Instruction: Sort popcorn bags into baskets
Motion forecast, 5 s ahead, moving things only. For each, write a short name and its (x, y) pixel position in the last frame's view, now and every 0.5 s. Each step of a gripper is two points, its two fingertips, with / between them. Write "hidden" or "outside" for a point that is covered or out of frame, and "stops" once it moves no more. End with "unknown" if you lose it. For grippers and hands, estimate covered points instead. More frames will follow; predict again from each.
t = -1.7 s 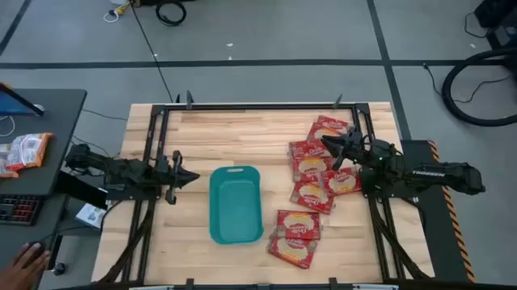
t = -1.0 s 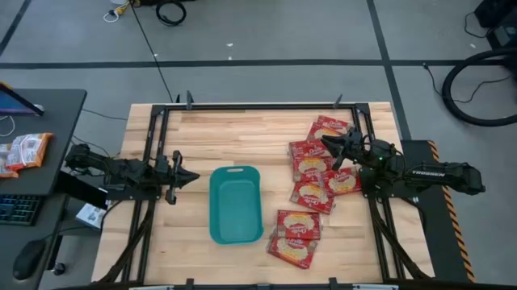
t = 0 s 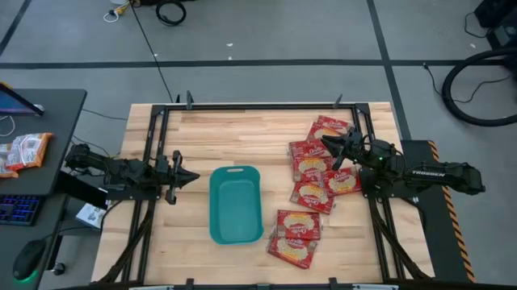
red popcorn bag: (313, 168) (313, 168) (313, 168) (313, 168) (313, 168) (313, 168) (314, 169) (313, 169) (304, 166) (275, 180) (246, 194)
robot's left gripper: (198, 176)/(198, 176) (198, 176)/(198, 176) (197, 174)/(196, 174) (196, 173)/(196, 174) (196, 171)/(196, 171) (196, 165)/(196, 165) stops
robot's right gripper: (321, 138)/(322, 135) (321, 138)/(322, 135) (321, 138)/(322, 135) (322, 137)/(323, 134) (310, 149)/(312, 146) (308, 160)/(309, 155) (310, 164)/(311, 154) (313, 162)/(313, 160) (302, 151)/(302, 150) (275, 158)/(275, 157) (248, 186)/(248, 186)

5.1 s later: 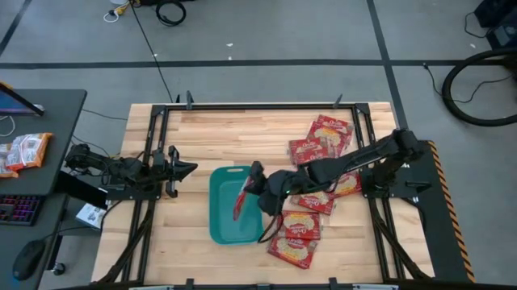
red popcorn bag: (313, 197) (313, 197) (313, 197) (313, 197) (313, 197) (313, 197) (313, 197) (297, 198) (271, 201) (245, 203) (240, 207)
robot's right gripper: (244, 190)/(244, 190) (244, 200)/(243, 199) (247, 193)/(242, 188) (276, 174)/(274, 166) (293, 195)/(294, 187) (302, 208)/(304, 198) (307, 211)/(309, 200) (309, 206)/(309, 203) (291, 188)/(291, 187) (256, 209)/(255, 208) (251, 209)/(248, 208)

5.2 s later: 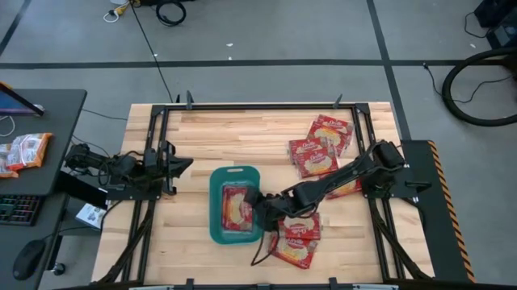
red popcorn bag: (298, 225) (298, 225) (299, 224) (302, 219) (304, 214) (305, 211) (294, 200) (283, 192) (269, 200) (255, 208) (243, 214)
red popcorn bag: (292, 249) (292, 249) (292, 248) (294, 245) (296, 240) (298, 236) stops
robot's right gripper: (253, 204)/(248, 201) (275, 225)/(272, 216) (288, 245)/(287, 235) (295, 239)/(295, 227) (299, 232)/(299, 222) (302, 225)/(303, 217) (301, 215)/(301, 214) (276, 203)/(276, 203) (252, 214)/(251, 214) (256, 205)/(250, 204) (281, 190)/(277, 183)

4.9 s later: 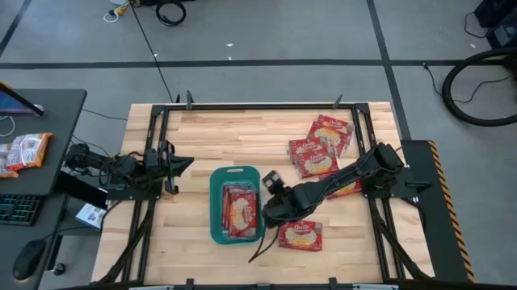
red popcorn bag: (317, 162) (317, 162) (317, 162) (317, 162) (317, 163) (311, 156) (289, 177) (271, 189) (255, 197) (238, 205) (235, 207)
robot's right gripper: (277, 192)/(272, 186) (303, 187)/(301, 178) (312, 169)/(312, 161) (317, 154)/(316, 147) (317, 157)/(316, 153) (315, 149)/(315, 149) (299, 168)/(299, 168) (254, 197)/(254, 197) (242, 208)/(243, 207) (256, 184)/(258, 180) (296, 161)/(298, 155)

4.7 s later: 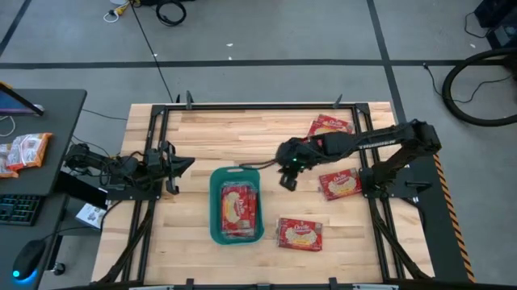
red popcorn bag: (309, 150) (309, 150) (309, 150) (311, 151) (307, 161) (268, 181) (236, 201) (238, 210) stops
robot's right gripper: (278, 171)/(280, 165) (299, 155)/(301, 150) (304, 146)/(307, 138) (308, 149)/(308, 144) (309, 152)/(309, 151) (267, 174)/(267, 174) (238, 196)/(239, 195) (241, 207)/(243, 202) (279, 222)/(280, 215) (287, 248)/(287, 241) (295, 254)/(295, 242)

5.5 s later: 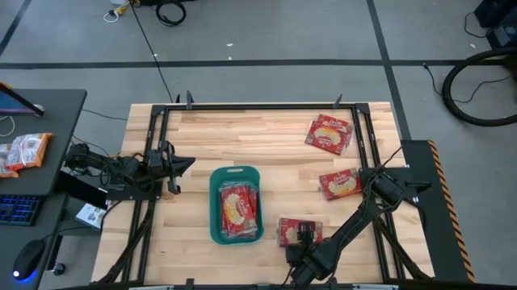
red popcorn bag: (300, 234) (306, 226) (294, 204) (259, 194) (238, 213) (233, 214) stops
robot's right gripper: (301, 250)/(300, 238) (308, 236)/(308, 236) (301, 207)/(301, 207) (267, 200)/(267, 200) (248, 216)/(248, 216) (245, 204)/(240, 202) (281, 155)/(281, 148) (298, 138)/(300, 131) (321, 132)/(325, 125) (329, 127)/(333, 120) (331, 131)/(332, 128)

